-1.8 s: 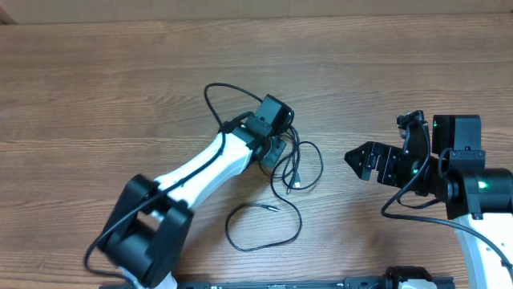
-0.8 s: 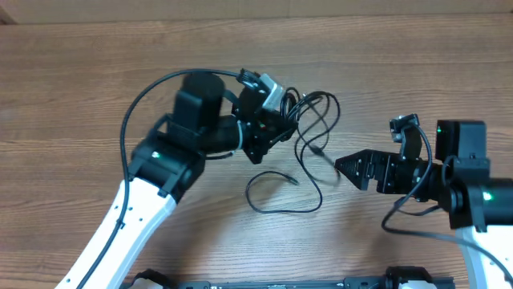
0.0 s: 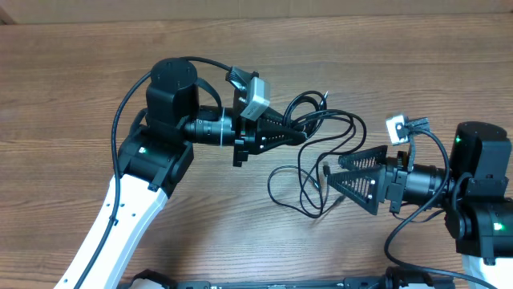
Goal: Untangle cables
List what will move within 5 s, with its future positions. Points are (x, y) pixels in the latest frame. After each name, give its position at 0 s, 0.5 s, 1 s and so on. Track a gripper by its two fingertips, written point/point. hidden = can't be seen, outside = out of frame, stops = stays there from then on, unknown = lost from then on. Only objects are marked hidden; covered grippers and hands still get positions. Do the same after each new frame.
short black cable: (325, 132) (334, 139) (336, 149) (333, 144) (329, 136) (335, 139) (345, 147) (343, 149) (337, 158) (343, 164) (352, 163)
black cable with silver plug: (310, 165) (315, 167) (318, 170) (317, 168) (315, 166) (319, 169) (326, 175) (326, 175) (322, 175) (328, 183) (336, 187)
black cable with black USB plug: (326, 153) (332, 155) (332, 160) (331, 157) (330, 153) (334, 157) (340, 162) (340, 162) (334, 165) (339, 174) (346, 175)
robot's left gripper: (303, 134)/(303, 135) (325, 154)/(325, 155) (325, 160)/(325, 161) (325, 163)/(325, 163) (312, 133)/(312, 133) (337, 143)/(337, 144) (341, 153)/(342, 154) (328, 162)/(328, 162) (327, 173)/(327, 174) (337, 181)/(337, 182) (328, 153)/(325, 184)
robot's right gripper: (330, 181)/(338, 161) (331, 181)/(336, 160) (332, 161)/(346, 141) (333, 158)/(350, 140) (333, 164)/(351, 154) (332, 163)/(346, 146) (334, 162)/(348, 144) (335, 159)/(347, 142) (334, 160)/(345, 141) (337, 155)/(337, 155) (349, 148)/(349, 148)

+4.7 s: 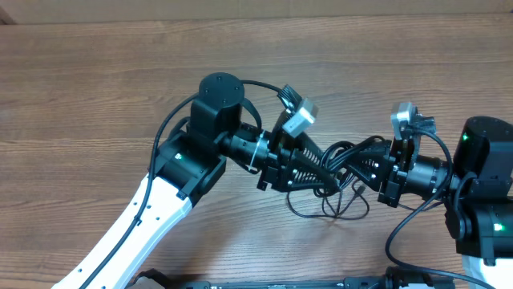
short black cable: (345, 167) (356, 161) (364, 161) (368, 164) (368, 165) (366, 165) (366, 165) (366, 165) (366, 162) (366, 158) (362, 155)
black cable with silver plug: (331, 186) (338, 187) (343, 188) (344, 190) (345, 190) (344, 190) (344, 190) (344, 190) (343, 189) (341, 186) (340, 184)
black cable with black USB plug: (341, 177) (349, 174) (354, 174) (357, 176) (357, 177) (356, 177) (356, 178) (356, 178) (355, 176) (354, 173) (352, 171)
robot's left gripper: (336, 170)/(333, 186) (319, 153)/(328, 176) (325, 155)/(350, 178) (335, 149)/(354, 165) (350, 149)/(360, 158) (353, 152)/(360, 158) (355, 153)/(356, 153) (371, 150)/(371, 150) (367, 140)/(367, 140) (357, 129)/(357, 129) (347, 120)/(347, 120)
robot's right gripper: (337, 156)/(337, 156) (360, 146)/(360, 146) (377, 154)/(377, 154) (378, 162)/(378, 162) (377, 164)/(377, 164) (372, 164)/(372, 164) stops

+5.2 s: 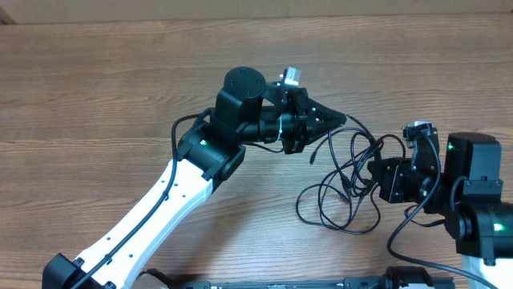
short black cable: (359, 154) (363, 159) (361, 159) (361, 159) (360, 160) (359, 161) (358, 162) (355, 163) (353, 163) (350, 162) (343, 164)
black cable with silver plug: (340, 183) (341, 185) (341, 185) (341, 185) (340, 186) (339, 186) (338, 186) (337, 188) (335, 189) (334, 189) (330, 188)
black cable with black USB plug: (350, 170) (353, 174) (351, 174) (351, 174) (351, 175) (351, 177) (351, 178) (349, 180) (346, 181) (345, 181) (338, 180)
robot's left gripper: (344, 118)/(344, 118) (326, 136)/(348, 115) (318, 146)/(341, 133) (333, 151)/(347, 145) (342, 148)/(342, 148) (352, 138)/(352, 138) (327, 136)/(343, 127) (321, 144)/(348, 145) (331, 148)/(359, 158) (343, 156)/(364, 165) (352, 157)/(352, 157)

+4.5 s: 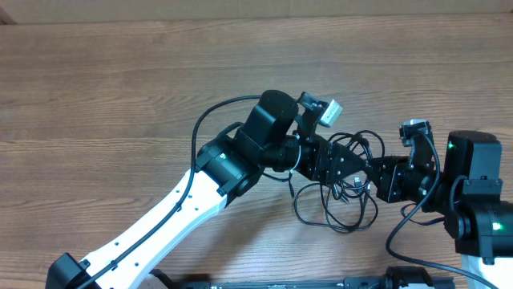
short black cable: (350, 162) (343, 164) (331, 164) (292, 151) (267, 147) (259, 145) (256, 143) stops
black cable with silver plug: (334, 189) (330, 188) (322, 185) (295, 175) (279, 173) (274, 172) (271, 171) stops
black cable with black USB plug: (345, 181) (338, 180) (328, 177) (300, 165) (282, 162) (276, 162) (273, 161) stops
robot's left gripper: (343, 156)/(364, 165) (352, 157)/(352, 157) (342, 145)/(342, 145) (298, 130)/(298, 130) (249, 116)/(253, 120) (235, 120)/(250, 133) (218, 128)/(261, 147) (196, 132)/(242, 135) (189, 137)/(234, 127) (172, 141)/(215, 125) (157, 140)/(198, 120)
robot's right gripper: (364, 164)/(364, 164) (363, 164)/(364, 164) (348, 168)/(379, 165) (349, 167)/(382, 164) (349, 167)/(382, 164) (349, 167)/(382, 164) (346, 166)/(381, 165) (345, 165)/(379, 165) (345, 163)/(379, 164) (343, 152)/(376, 150) (315, 135)/(343, 132)

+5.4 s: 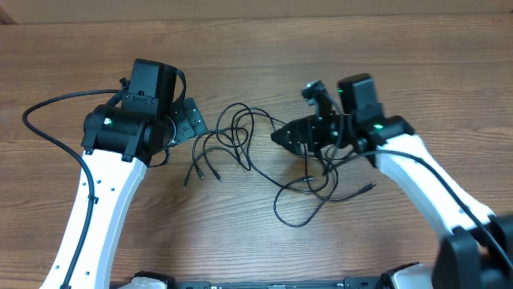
short black cable: (253, 141) (253, 141) (252, 141) (251, 141) (248, 141) (243, 141) (243, 141) (243, 141) (245, 143) (259, 137) (283, 131)
black cable with silver plug: (269, 170) (269, 170) (269, 170) (269, 170) (269, 170) (268, 171) (268, 171) (268, 171) (270, 172) (278, 171) (291, 170)
black cable with black USB plug: (271, 159) (271, 159) (271, 159) (271, 159) (271, 159) (269, 160) (269, 160) (269, 160) (272, 161) (278, 159) (288, 158)
robot's right gripper: (274, 137)/(296, 127) (264, 138)/(283, 133) (256, 135)/(270, 129) (256, 131)/(269, 126) (246, 140)/(259, 135) (242, 138)/(248, 135) (240, 133)/(246, 131) (242, 135)/(244, 134) (249, 142)/(249, 142) (277, 132)/(277, 132) (311, 120)/(311, 120)

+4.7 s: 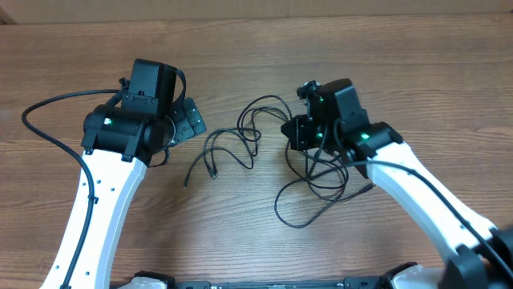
short black cable: (265, 135) (295, 128) (334, 112) (387, 78) (452, 96) (490, 153) (498, 172) (492, 189) (485, 199) (477, 199) (471, 195)
black cable with silver plug: (281, 170) (298, 170) (307, 173) stops
black cable with black USB plug: (281, 158) (293, 157) (308, 163) stops
robot's right gripper: (286, 129)/(286, 129) (328, 114)/(328, 114) (359, 74)/(359, 74) (437, 33)/(437, 33) outside outside outside outside outside outside outside

